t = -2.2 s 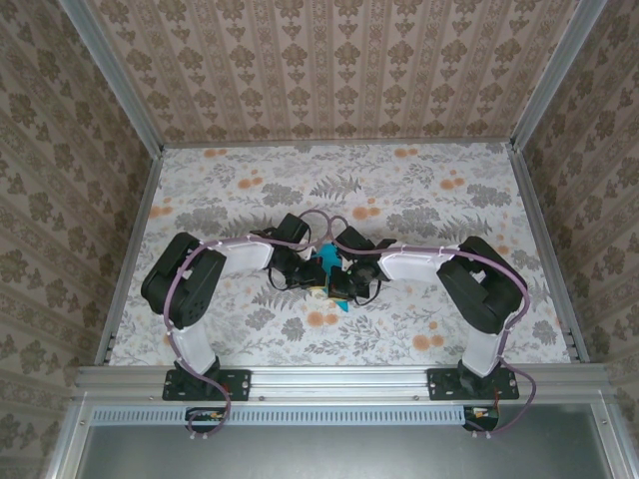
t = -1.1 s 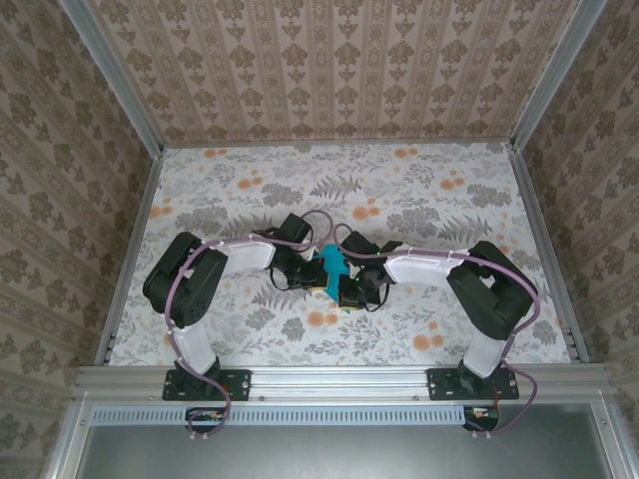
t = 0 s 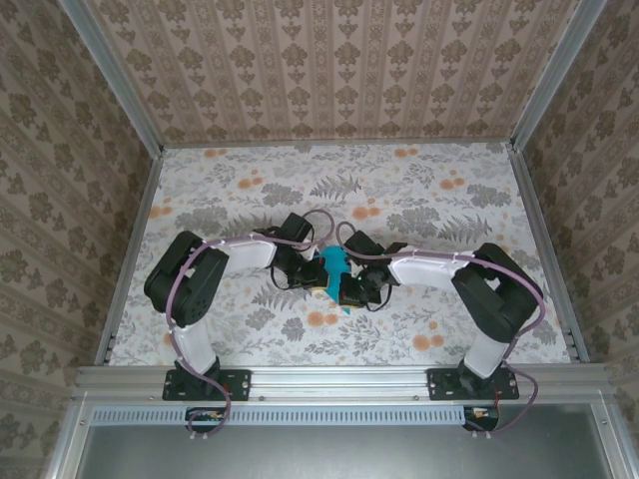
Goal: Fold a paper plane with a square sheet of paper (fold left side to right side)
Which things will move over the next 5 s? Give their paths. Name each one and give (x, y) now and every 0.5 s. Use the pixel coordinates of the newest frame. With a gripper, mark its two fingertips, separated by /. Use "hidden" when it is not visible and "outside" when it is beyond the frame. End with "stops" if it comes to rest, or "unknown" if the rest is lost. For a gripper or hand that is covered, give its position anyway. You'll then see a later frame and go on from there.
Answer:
robot's left gripper: (325, 287)/(325, 287) (324, 280)/(324, 280) (329, 291)/(329, 291) (326, 291)/(326, 291) (310, 277)/(310, 277) (294, 259)/(304, 257) (300, 279)/(313, 273) (310, 281)/(323, 274) (326, 269)/(330, 267) (330, 260)/(334, 258) (329, 262)/(333, 260)
robot's right gripper: (343, 304)/(343, 304) (342, 306)/(342, 306) (342, 306)/(342, 306) (343, 306)/(344, 306) (343, 306)/(344, 306) (340, 278)/(358, 278) (339, 280)/(352, 276) (348, 274)/(349, 273) (350, 267)/(366, 261) (343, 297)/(359, 287) (340, 292)/(351, 285)

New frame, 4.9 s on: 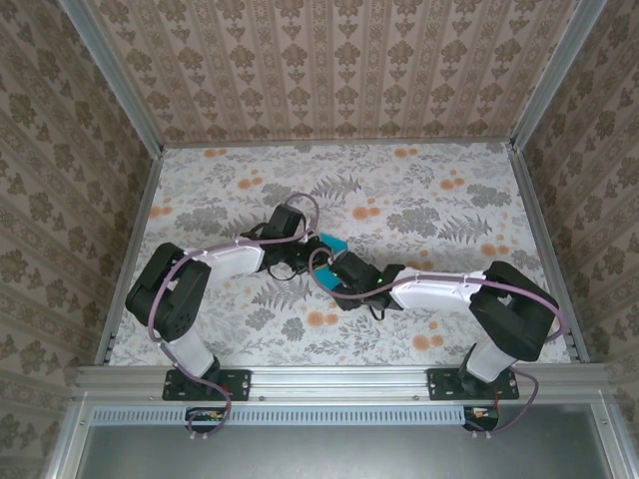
robot's left gripper: (329, 262)/(333, 260) (323, 261)/(333, 256) (306, 261)/(314, 256) (323, 271)/(332, 266) stops
robot's right gripper: (340, 294)/(353, 285) (345, 290)/(347, 289) (344, 292)/(345, 291) (343, 292)/(344, 291) (343, 295)/(344, 294) (340, 273)/(351, 271) (340, 280)/(345, 281) (345, 280)/(345, 280) stops

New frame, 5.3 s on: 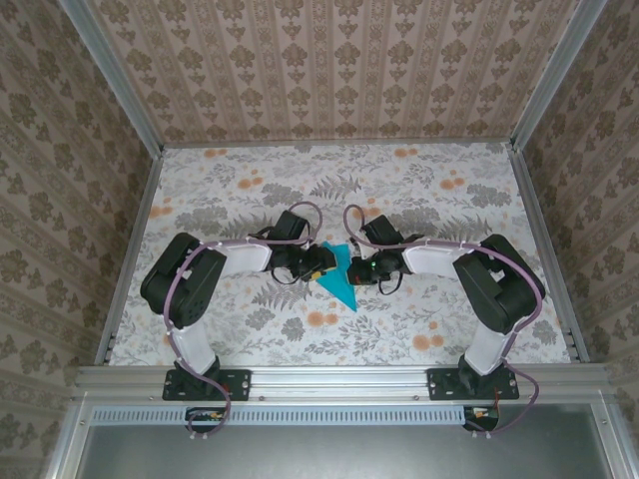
robot's left gripper: (324, 273)/(334, 267) (324, 273)/(334, 267) (325, 268)/(332, 264) (336, 261)/(339, 259) (334, 265)/(337, 263) stops
robot's right gripper: (349, 280)/(349, 280) (349, 281)/(349, 281) (349, 281)/(349, 281) (349, 281)/(349, 281) (349, 281)/(349, 281) (350, 277)/(355, 276) (339, 285)/(341, 285) (342, 294)/(344, 294) (345, 300)/(348, 300) (350, 306)/(353, 305) (353, 309)/(356, 308)

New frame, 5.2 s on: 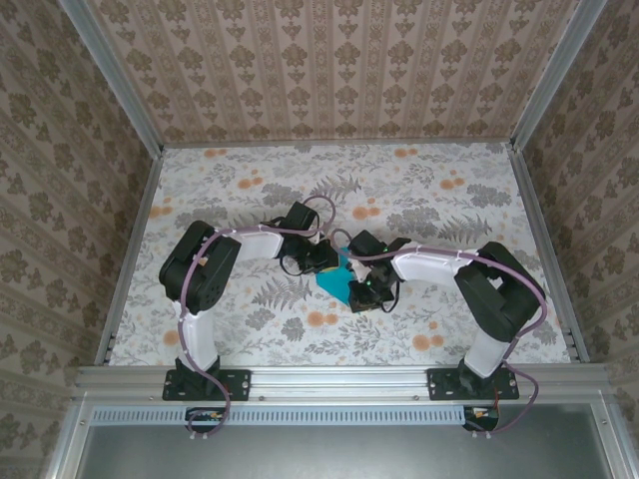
robot's left gripper: (334, 267)/(336, 266) (334, 268)/(336, 267) (334, 268)/(336, 267) (332, 266)/(336, 264) (341, 269)/(344, 268) (344, 278)/(345, 278) (341, 277)/(341, 277) (330, 265)/(331, 265) (306, 245)/(306, 245) (290, 242)/(300, 238) (315, 264)/(326, 258)
robot's right gripper: (355, 312)/(359, 311) (363, 314)/(365, 313) (346, 295)/(348, 295) (350, 297)/(351, 297) (350, 297)/(350, 297) (350, 297)/(350, 297) (351, 298)/(351, 298) (351, 297)/(351, 297) (352, 299)/(352, 299) (350, 280)/(359, 282) (356, 259)/(372, 262)

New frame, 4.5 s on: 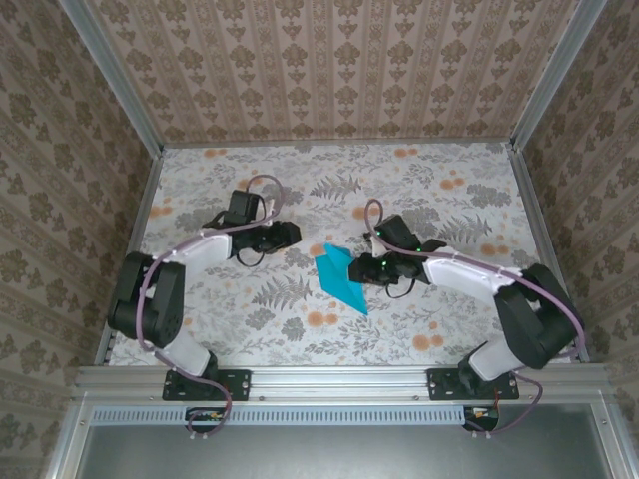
turquoise folded paper: (340, 276) (341, 276) (342, 277) (333, 239) (326, 210) (327, 218) (329, 219) (344, 217) (346, 229) (348, 250) (352, 263)
robot's left gripper: (291, 243)/(301, 238) (316, 264)/(327, 259) (339, 253)/(340, 252) (321, 194)/(321, 194) (319, 184)/(319, 184) (319, 193)/(319, 193) (317, 196)/(320, 194) (264, 205)/(277, 198) (225, 220)/(244, 211) (224, 223)/(243, 213) (245, 242)/(262, 231)
robot's right gripper: (350, 277)/(360, 278) (356, 259)/(372, 261) (368, 251)/(388, 259) (361, 245)/(375, 256) (341, 240)/(347, 251) (337, 225)/(338, 231) (337, 230)/(338, 232) (351, 229)/(353, 229) (362, 237)/(365, 234) (356, 259)/(358, 253) (346, 285)/(360, 264)

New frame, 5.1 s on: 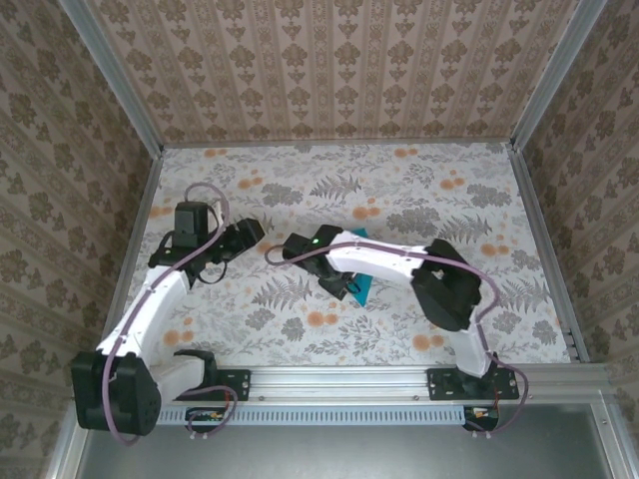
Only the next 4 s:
turquoise folded paper: (352, 264) (349, 264) (349, 265) (345, 270) (343, 274) (344, 274) (344, 277) (343, 278) (338, 279)
robot's left gripper: (246, 242)/(262, 231) (298, 257)/(313, 248) (330, 251)/(344, 243) (336, 249)/(336, 249) (331, 253)/(331, 253) (333, 253)/(333, 253) (329, 257)/(335, 256) (306, 236)/(323, 239) (326, 282)/(347, 296)
robot's right gripper: (346, 286)/(360, 264) (362, 260)/(397, 253) (372, 246)/(401, 252) (361, 245)/(384, 248) (350, 250)/(363, 252) (347, 253)/(352, 254) (353, 256)/(354, 256) (360, 260)/(360, 260) (349, 262)/(349, 262)

